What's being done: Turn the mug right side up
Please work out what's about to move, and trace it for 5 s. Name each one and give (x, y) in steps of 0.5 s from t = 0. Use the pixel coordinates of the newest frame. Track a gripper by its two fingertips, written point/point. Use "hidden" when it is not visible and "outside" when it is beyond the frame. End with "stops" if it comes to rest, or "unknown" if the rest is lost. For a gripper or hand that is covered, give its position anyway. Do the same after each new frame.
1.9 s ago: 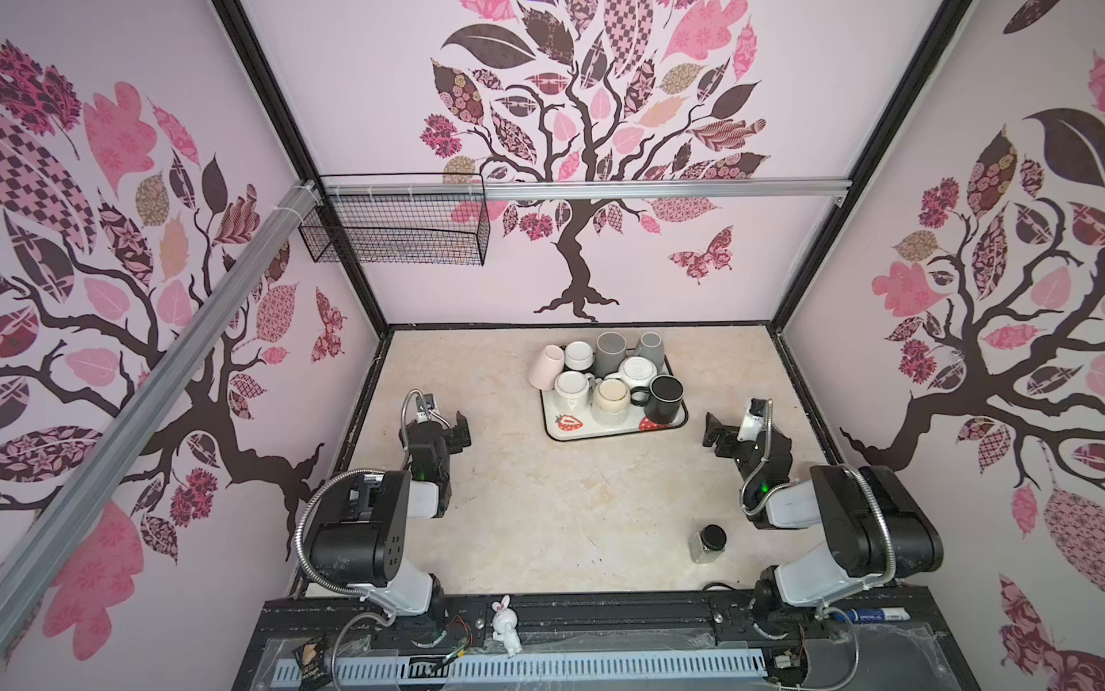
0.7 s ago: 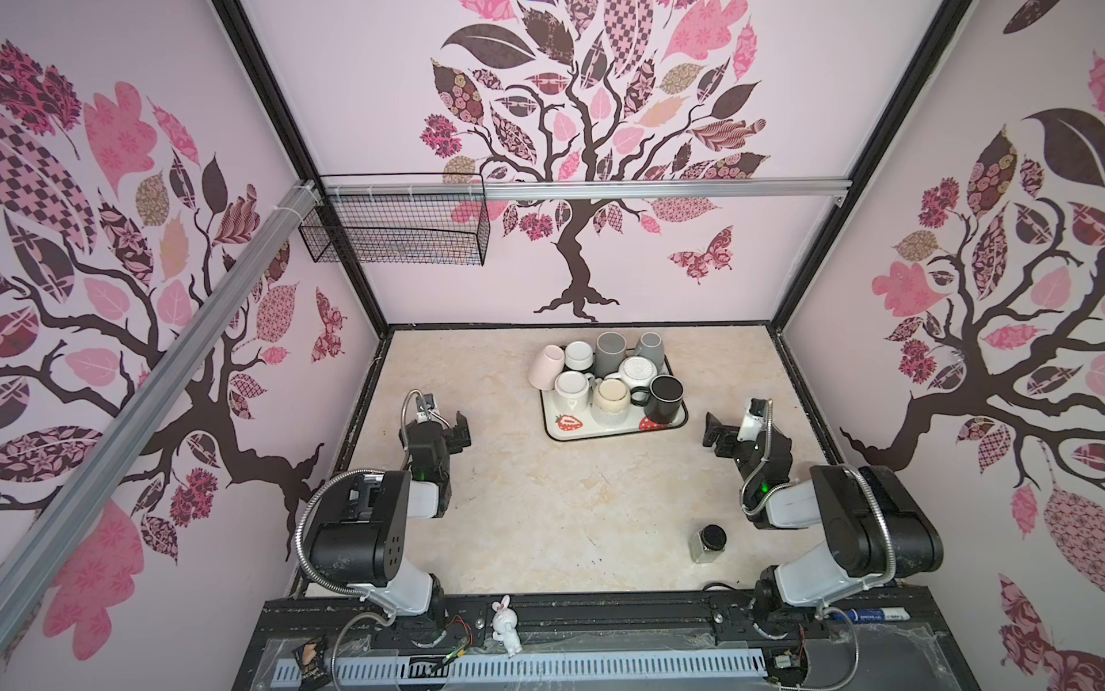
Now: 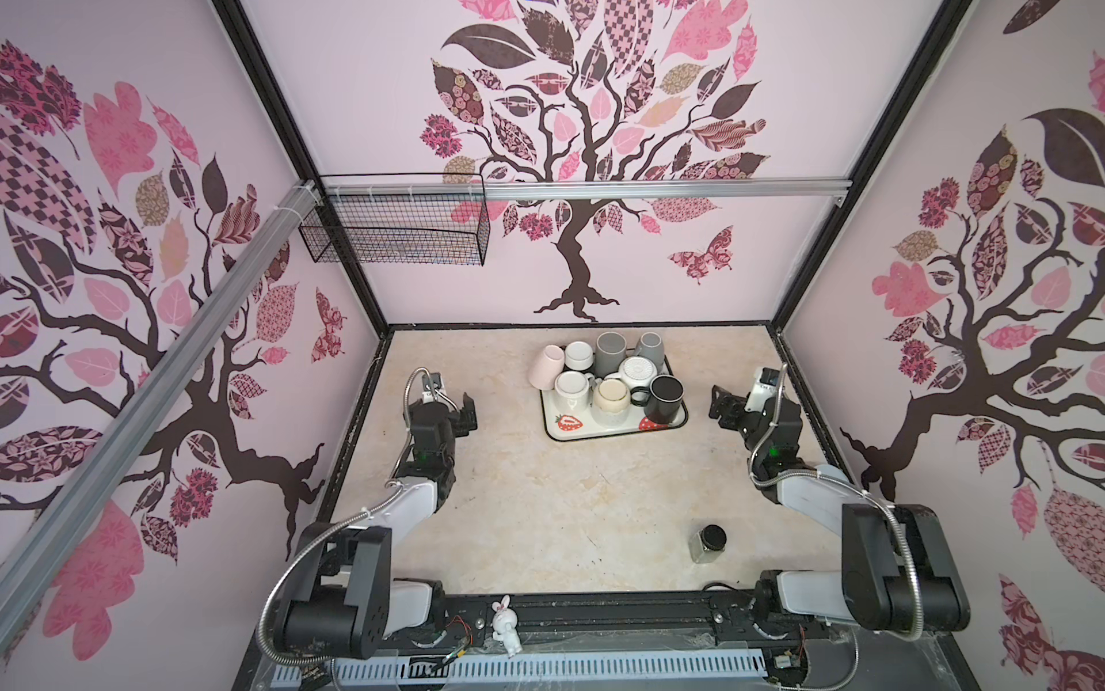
left gripper: (468, 394)/(449, 397) (547, 399)/(540, 396) (568, 409)/(563, 401) (585, 417)/(579, 409) (601, 425)/(595, 418) (611, 430)/(604, 423) (610, 430)/(604, 423) (610, 431)/(604, 424) (611, 433)/(604, 425) (615, 433)/(608, 424) (624, 430)/(618, 421)
right gripper: (713, 385)/(730, 392) (673, 387)/(682, 375) (634, 396)/(642, 382) (641, 394)/(648, 379) (648, 393)/(653, 376) (652, 391)/(655, 374) (650, 387)/(653, 371) (647, 389)/(652, 373) (646, 394)/(651, 378) (647, 397)/(652, 381) (652, 401)/(655, 385)

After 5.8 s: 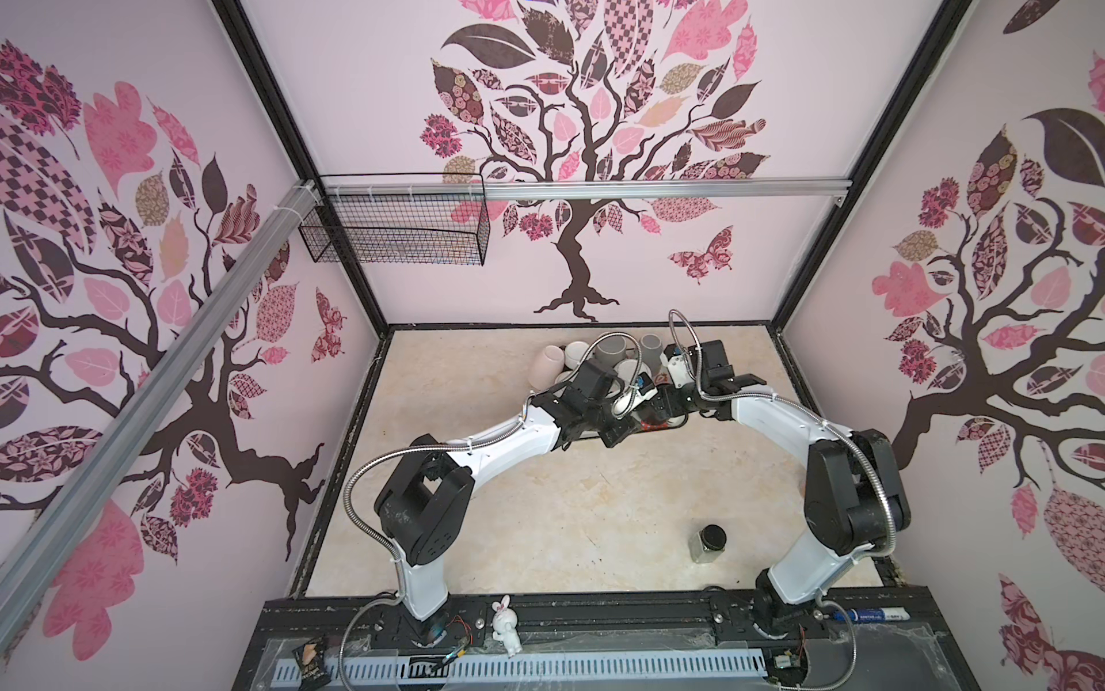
left gripper: (637, 427)/(632, 416) (642, 422)/(635, 411) (643, 416)/(636, 406) (643, 413)/(638, 405) (639, 415)/(634, 406) (632, 415)/(628, 406) (631, 415)/(627, 406) (633, 416)/(630, 409) (642, 416)/(638, 409) (641, 415)/(637, 408) (642, 399)/(638, 392)
right gripper: (658, 408)/(660, 390) (663, 409)/(661, 390) (663, 409)/(661, 390) (663, 409)/(661, 390) (663, 409)/(661, 390) (663, 409)/(661, 390) (663, 409)/(662, 390) (666, 406)/(666, 387) (670, 377)/(674, 363) (680, 383)/(675, 364) (683, 405)/(680, 386)

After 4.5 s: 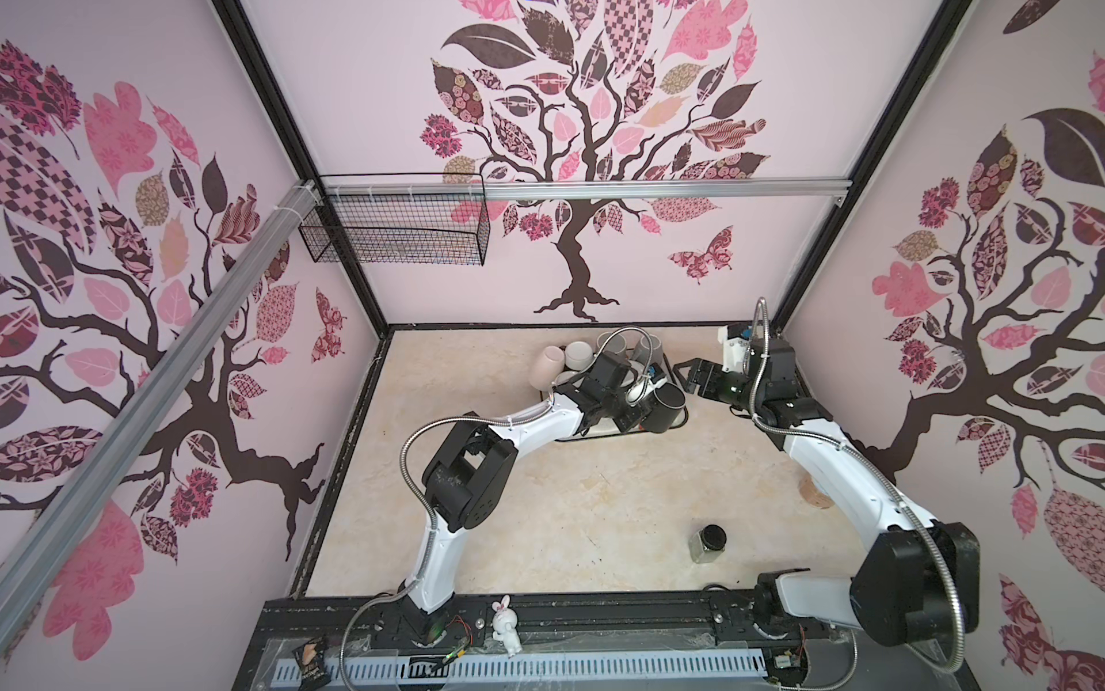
black mug: (661, 406) (657, 390) (654, 366) (657, 343) (655, 336) (645, 333) (622, 332) (591, 333) (556, 353) (518, 377) (515, 389)
left gripper: (641, 415)/(637, 408) (641, 397)/(638, 391) (638, 375)/(634, 370) (637, 358)/(632, 353) (633, 355)/(628, 350) (625, 355)/(620, 350) (601, 358)/(596, 352) (571, 365)/(564, 358) (526, 384)/(520, 376) (477, 407)/(472, 397) (468, 415)/(463, 406)
right gripper: (680, 384)/(675, 365) (683, 406)/(680, 387) (671, 407)/(671, 388) (648, 388)/(657, 371) (637, 371)/(649, 359) (627, 363)/(640, 355) (608, 362)/(619, 355) (583, 363)/(591, 357) (556, 379)/(561, 373) (529, 399)/(531, 392) (529, 409)/(531, 402)

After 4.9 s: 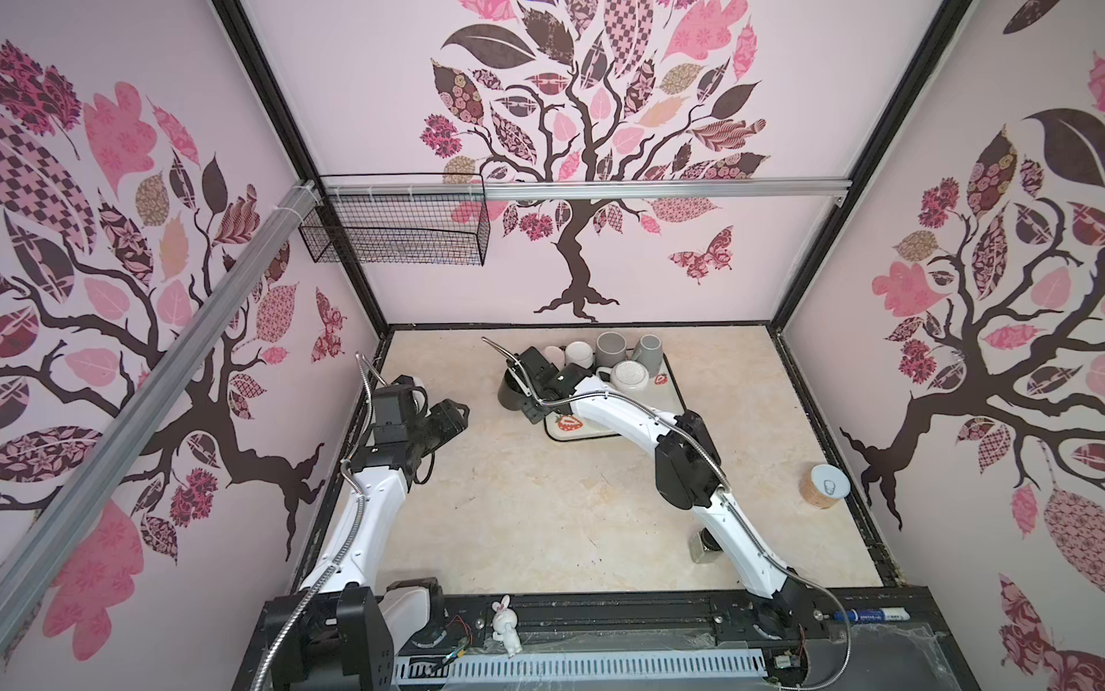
left gripper: (468, 415)/(463, 406) (469, 417)/(464, 408) (477, 420)/(471, 409) (558, 439)/(552, 430) (578, 418)/(573, 409) (608, 418)/(603, 408) (627, 420)/(622, 409) (618, 378)/(613, 370) (623, 392)/(617, 383) (627, 407)/(621, 396) (622, 399)/(617, 390)
right gripper: (530, 408)/(532, 401) (526, 412)/(529, 405) (518, 408)/(525, 397) (603, 384)/(608, 375) (611, 390)/(615, 380) (635, 392)/(639, 382) (641, 387)/(644, 375) (627, 413)/(634, 399) (628, 407)/(634, 394) stops

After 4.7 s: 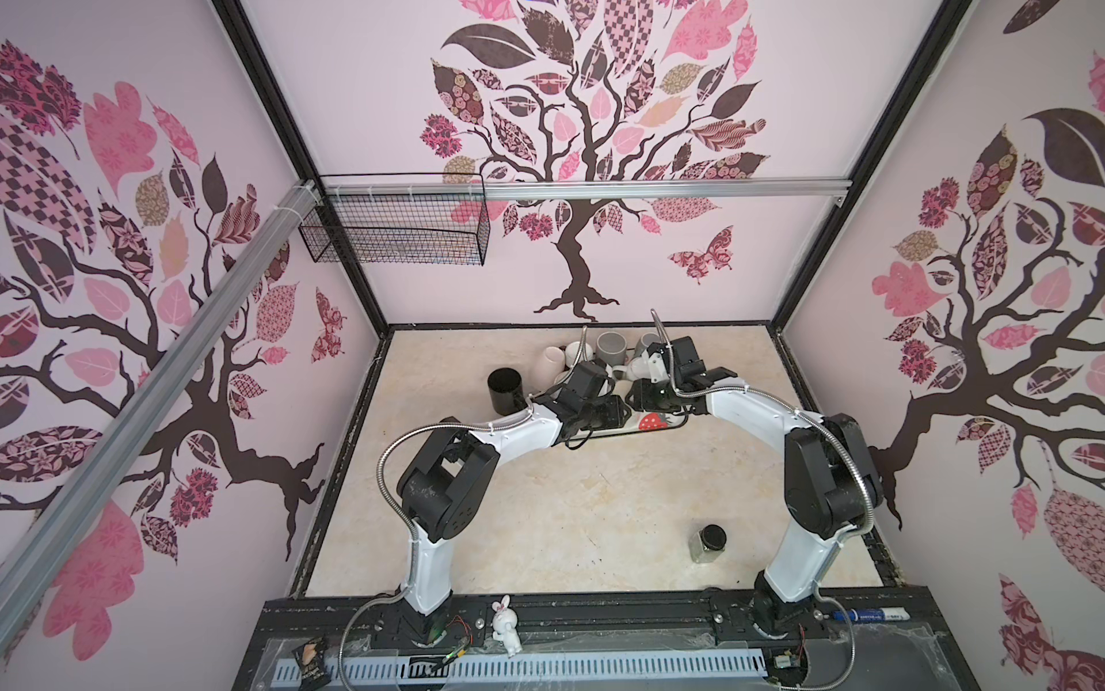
left gripper: (630, 415)/(625, 404) (614, 386)/(609, 377) (614, 381)/(608, 373) (620, 397)/(615, 387) (619, 410)/(613, 401) (605, 413)/(600, 404) (600, 411)/(595, 403) (601, 410)/(596, 402) (602, 414)/(597, 407) (605, 417)/(599, 410) (608, 421)/(603, 415)
right gripper: (627, 399)/(632, 387) (630, 398)/(635, 386) (630, 397)/(635, 385) (632, 392)/(638, 379) (634, 401)/(640, 388) (633, 413)/(639, 400) (633, 418)/(640, 404) (634, 419)/(641, 406) (636, 417)/(643, 404) (638, 422)/(645, 409) (644, 429)/(651, 416)

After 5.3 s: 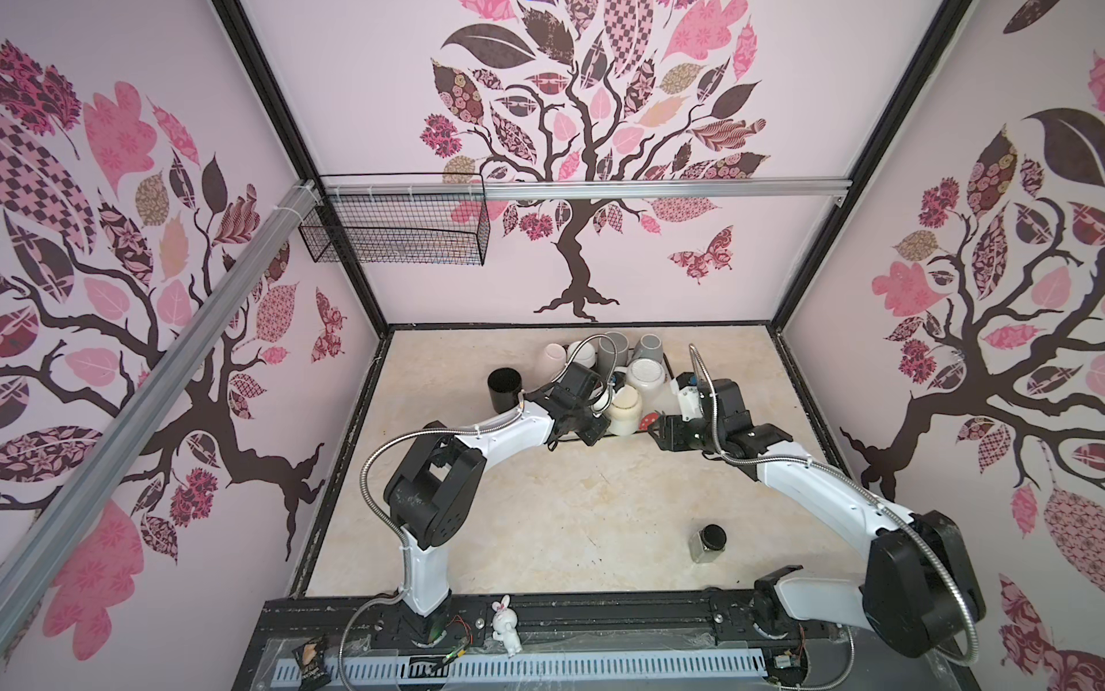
cream mug: (623, 409) (616, 387) (603, 375) (600, 373) (596, 372) (590, 376) (575, 386) (563, 394) (541, 426) (526, 435) (516, 425)
left gripper: (610, 423)/(604, 418) (610, 411)/(603, 406) (603, 406)/(597, 401) (600, 405)/(595, 400) (598, 403)/(593, 399) (593, 408)/(587, 403) (573, 417)/(566, 409) (526, 417)/(519, 408) (472, 429)/(465, 420) (461, 437)/(455, 427) (461, 439)/(454, 428)
right gripper: (647, 430)/(654, 418) (647, 430)/(656, 422) (618, 423)/(630, 418) (609, 416)/(619, 411) (599, 409)/(608, 404) (593, 411)/(601, 406) (581, 416)/(587, 411) (572, 421)/(577, 417) (556, 447)/(559, 441) (538, 445)/(543, 438) (528, 437)/(533, 430)

